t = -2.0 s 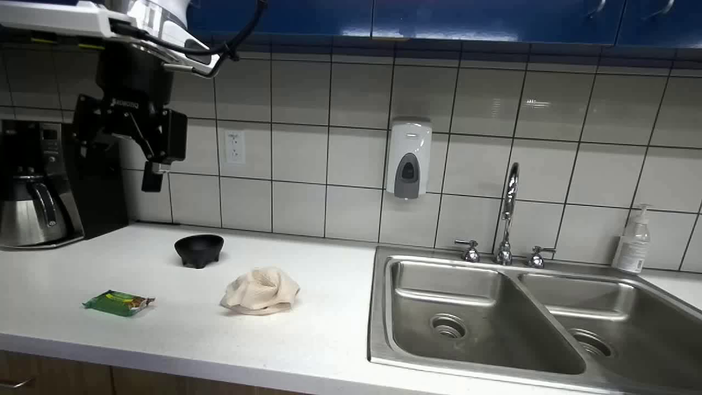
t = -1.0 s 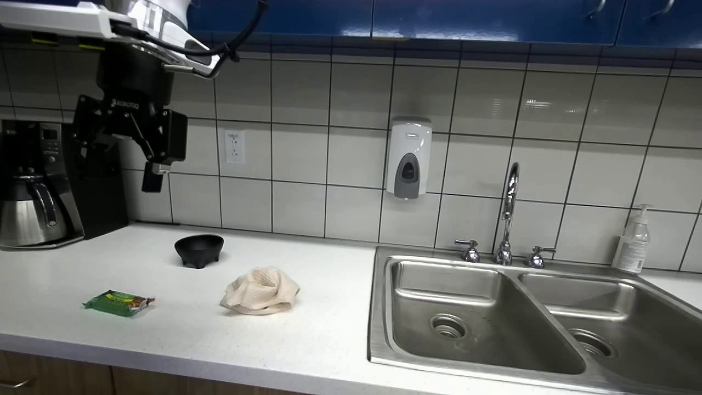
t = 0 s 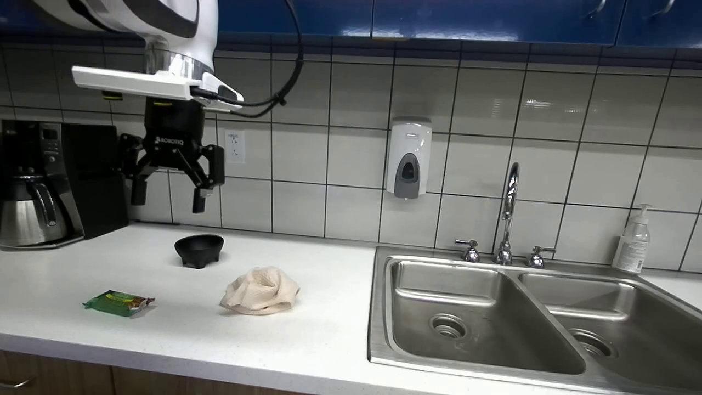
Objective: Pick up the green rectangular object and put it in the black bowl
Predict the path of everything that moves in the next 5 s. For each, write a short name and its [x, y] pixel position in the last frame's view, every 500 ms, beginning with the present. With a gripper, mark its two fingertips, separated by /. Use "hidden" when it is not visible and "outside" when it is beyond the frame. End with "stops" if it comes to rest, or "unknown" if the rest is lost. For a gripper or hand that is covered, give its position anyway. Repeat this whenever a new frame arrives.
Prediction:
gripper: [197, 212]/[141, 205] [208, 227]/[151, 223] [205, 233]/[146, 232] [206, 242]/[150, 246] [196, 249]/[146, 257] [181, 261]/[133, 270] [172, 269]/[125, 281] [162, 277]/[114, 289] [153, 282]/[108, 297] [145, 289]/[100, 307] [141, 292]/[98, 311]

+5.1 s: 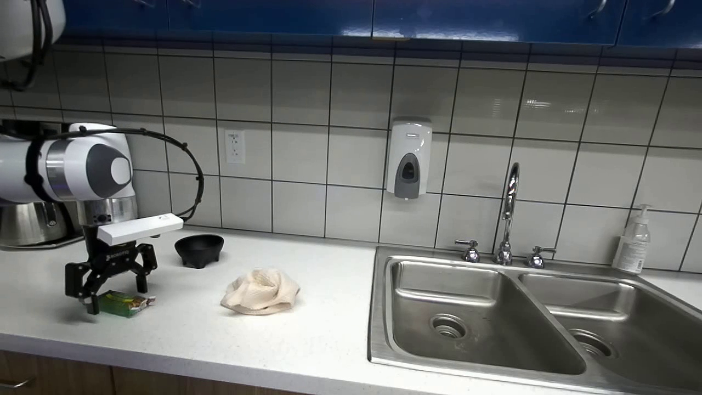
green wrapped snack bar: [118, 303] [118, 303] [118, 303] [118, 303] [119, 303] [121, 302] [122, 300] [128, 282] [149, 261] [178, 245] [202, 235]
gripper: [140, 292]/[97, 311] [140, 291]/[96, 310] [140, 291]/[96, 310] [139, 290]/[97, 310] [139, 293]/[98, 314] [134, 299]/[106, 314] [131, 300]/[114, 310] [136, 283]/[120, 292] [155, 257]/[140, 265] [186, 241]/[173, 248] [211, 235]/[198, 242]

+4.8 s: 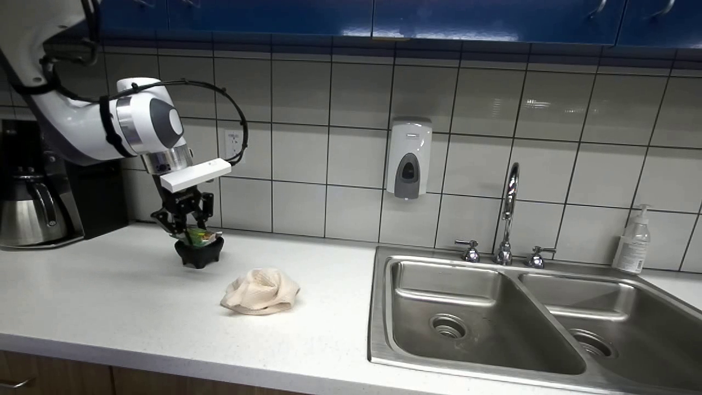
green wrapped snack bar: [196, 236] [208, 235] [212, 236] [208, 232] [204, 237] [205, 236] [203, 241] stops
gripper: [203, 236]/[190, 244] [217, 236]/[204, 243] [222, 238]/[209, 244] [217, 232]/[204, 238] [211, 239]/[199, 245] [213, 238]/[201, 244] [216, 234]/[196, 243] [219, 227]/[191, 240] [222, 222]/[192, 235] [218, 226]/[183, 240] [206, 237]/[165, 250]

